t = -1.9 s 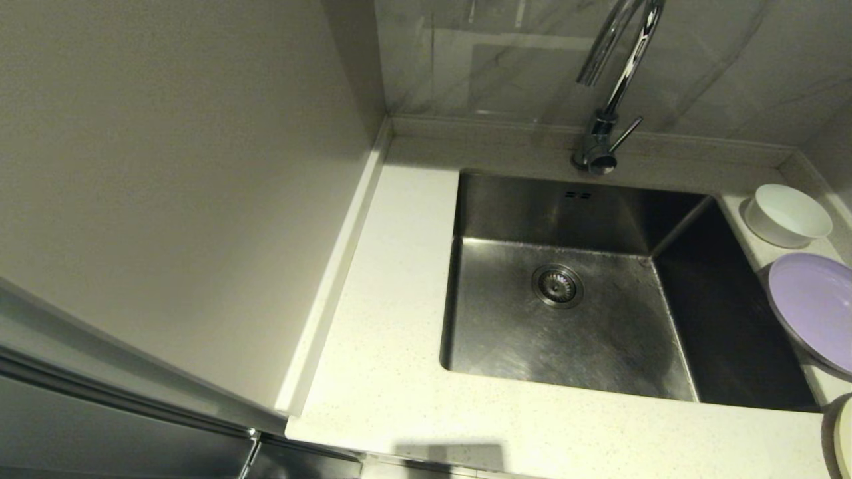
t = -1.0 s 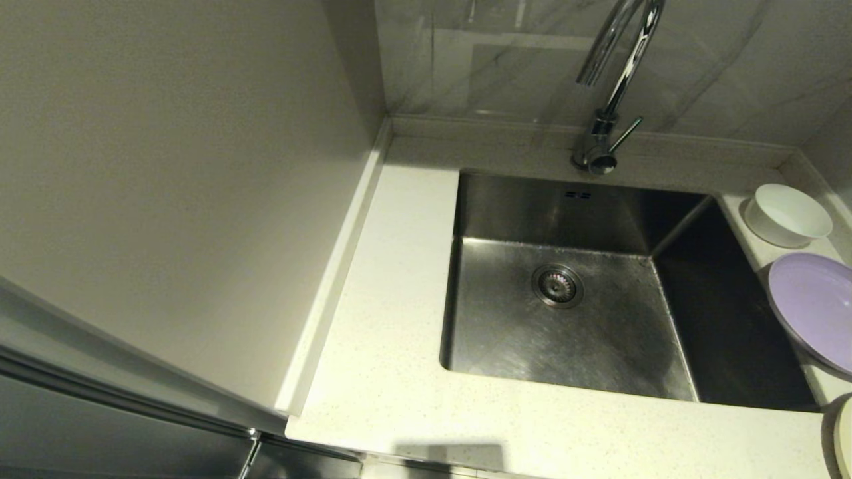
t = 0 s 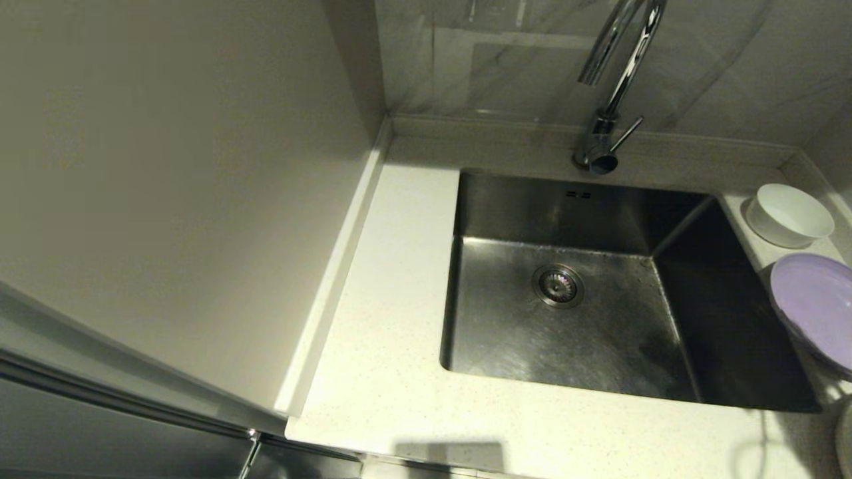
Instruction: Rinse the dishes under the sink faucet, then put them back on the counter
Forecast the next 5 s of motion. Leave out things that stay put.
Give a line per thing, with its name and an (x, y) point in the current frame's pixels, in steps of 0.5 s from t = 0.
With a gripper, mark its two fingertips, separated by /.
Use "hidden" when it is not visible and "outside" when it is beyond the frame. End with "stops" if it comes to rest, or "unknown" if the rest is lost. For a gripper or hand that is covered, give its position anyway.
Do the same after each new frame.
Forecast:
small white bowl: (788, 216) (788, 216) (788, 216) (788, 216) (775, 212) (756, 205) (737, 198) (704, 212) (661, 240) (640, 257) (642, 264)
robot's right gripper: outside (806, 222)/outside (738, 211)/(800, 195) (736, 222)/(788, 208) (752, 218)/(755, 217) (734, 194)/(737, 193) (704, 194)/(707, 193) (663, 249)/(665, 247) (622, 276)/(624, 275) (612, 274)/(614, 273) (609, 280)/(626, 270)

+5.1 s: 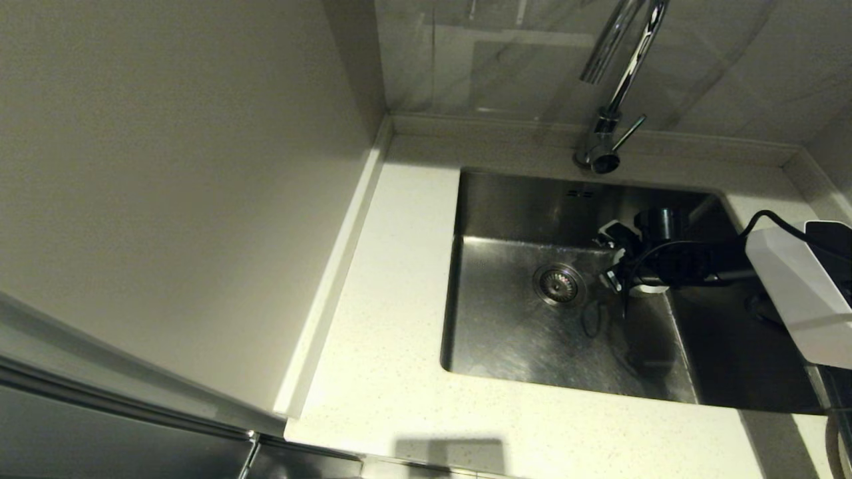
purple plate: hidden (824, 314) (824, 314) (824, 314) (824, 314) (824, 314) (824, 314) (822, 299) (789, 265) (691, 259) (615, 272)
robot's right gripper: (608, 279)/(629, 267) (624, 256)/(660, 240) (686, 230)/(697, 225) (766, 247)/(771, 246) (774, 290)/(826, 281) (755, 300)/(819, 290) (755, 298)/(801, 292) (773, 287)/(779, 286) (731, 260)/(734, 260) (637, 253)/(639, 252) (555, 285)/(557, 283)

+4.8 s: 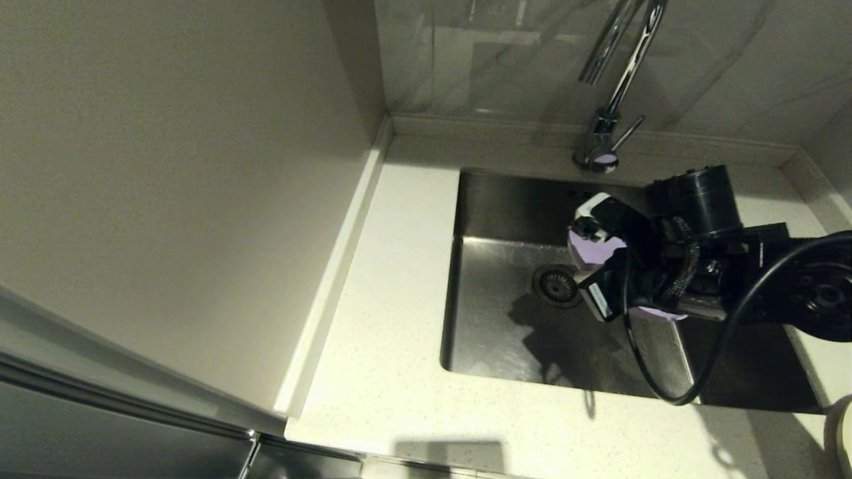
purple plate: (631, 270) (592, 275) (552, 279) (548, 285) stops
robot's right gripper: (585, 277)/(588, 276) (529, 287)/(530, 286) (517, 285)/(519, 284) (511, 289)/(530, 276) (515, 272)/(549, 250) (584, 273)/(619, 248) (744, 311)/(746, 310) (842, 354)/(844, 354) outside outside outside

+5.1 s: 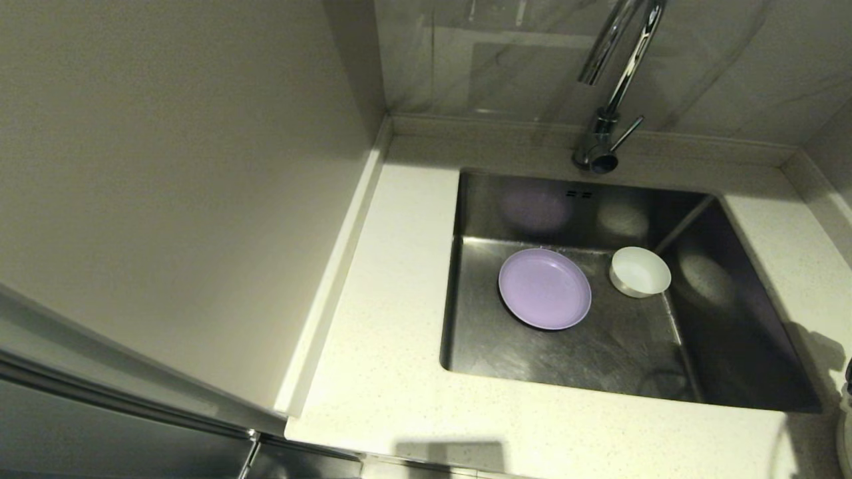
beige plate: (848, 439) (848, 439) (848, 439) (848, 439) (845, 422) (831, 362) (757, 292) (674, 276) (652, 294) (646, 301) (643, 313)
robot's right gripper: outside (821, 396)/outside (824, 399)/outside (847, 409)/(849, 410) (810, 385)/(812, 386) (772, 341)/(774, 341) (682, 280)/(685, 279) (613, 279)/(615, 278) (607, 305)/(608, 304) (601, 309)/(602, 308) (595, 317)/(604, 313)

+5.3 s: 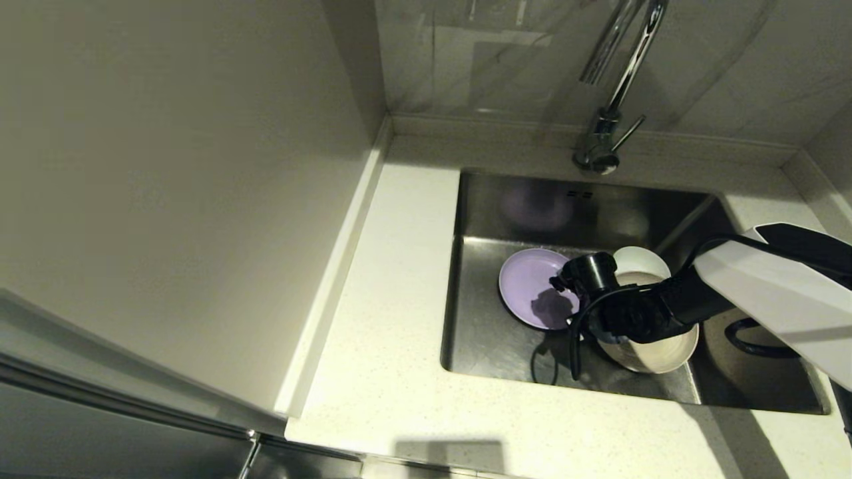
beige plate: (643, 322) (641, 335) (640, 347) stops
robot's right gripper: (585, 324)/(608, 312) (584, 310)/(620, 291) (594, 264)/(635, 240) (644, 223)/(645, 222) (669, 212)/(671, 212) (639, 123)/(640, 123) (641, 64)/(642, 64) (633, 112)/(635, 112) (641, 142)/(642, 142) (647, 137)/(648, 136) (675, 145)/(676, 146)

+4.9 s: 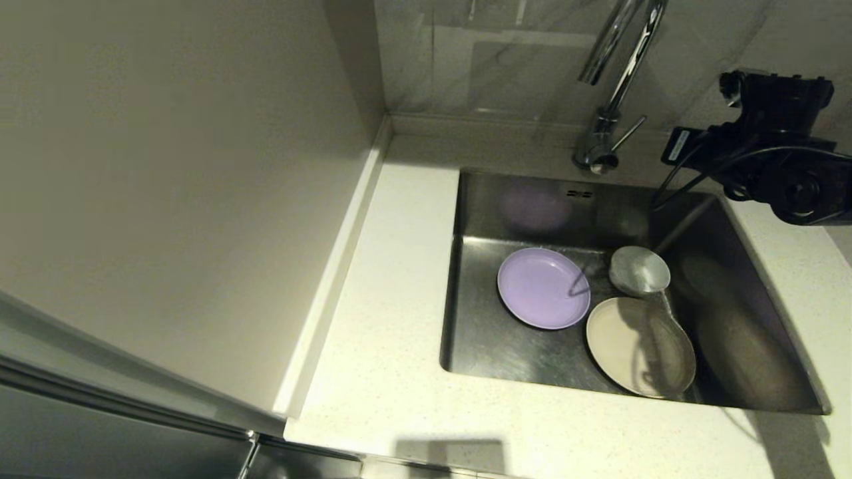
robot's right gripper: (674, 144)/(675, 144) (652, 146)/(653, 147) (657, 142)/(658, 142) (661, 123)/(661, 124) (637, 120)/(638, 121) (617, 124)/(617, 125) (610, 128)/(611, 129) (646, 102)/(646, 103) (708, 166)/(710, 166) (780, 307)/(782, 307) (845, 438)/(847, 437)

